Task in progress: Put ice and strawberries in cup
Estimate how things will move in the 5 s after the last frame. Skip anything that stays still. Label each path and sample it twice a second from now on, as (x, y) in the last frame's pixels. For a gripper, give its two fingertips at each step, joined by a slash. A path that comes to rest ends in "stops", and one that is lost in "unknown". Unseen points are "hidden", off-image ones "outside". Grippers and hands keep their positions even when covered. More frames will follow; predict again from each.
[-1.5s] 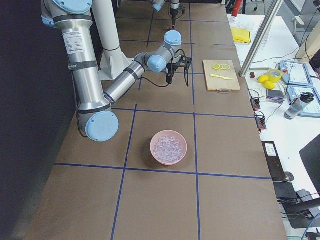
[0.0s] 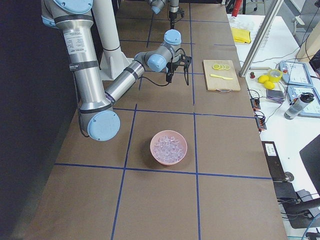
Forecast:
left gripper: (170, 83)/(167, 82) (169, 83)/(167, 82) (169, 83)/(167, 82) (169, 83)/(166, 82) (169, 84)/(166, 83) (169, 84)/(167, 83) (170, 85)/(168, 84) (173, 98)/(171, 97) (176, 112)/(175, 111) (178, 126)/(178, 124) (176, 137)/(176, 135)
right gripper: (172, 29)/(172, 28) (174, 38)/(174, 37) (176, 47)/(176, 46) (175, 51)/(175, 50) (174, 54)/(174, 53) (174, 53)/(174, 52) (174, 50)/(174, 48) (174, 36)/(174, 34) (173, 20)/(173, 19) (173, 10)/(173, 8) outside

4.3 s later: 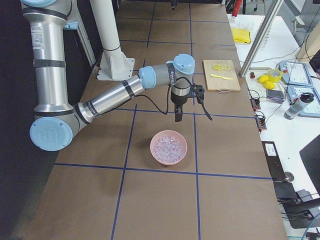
left gripper: (178, 122)/(178, 120) (177, 133)/(177, 131) (175, 144)/(175, 142) (170, 153)/(170, 151) (161, 160)/(162, 158) (158, 163)/(158, 161) (159, 164)/(160, 162) stops

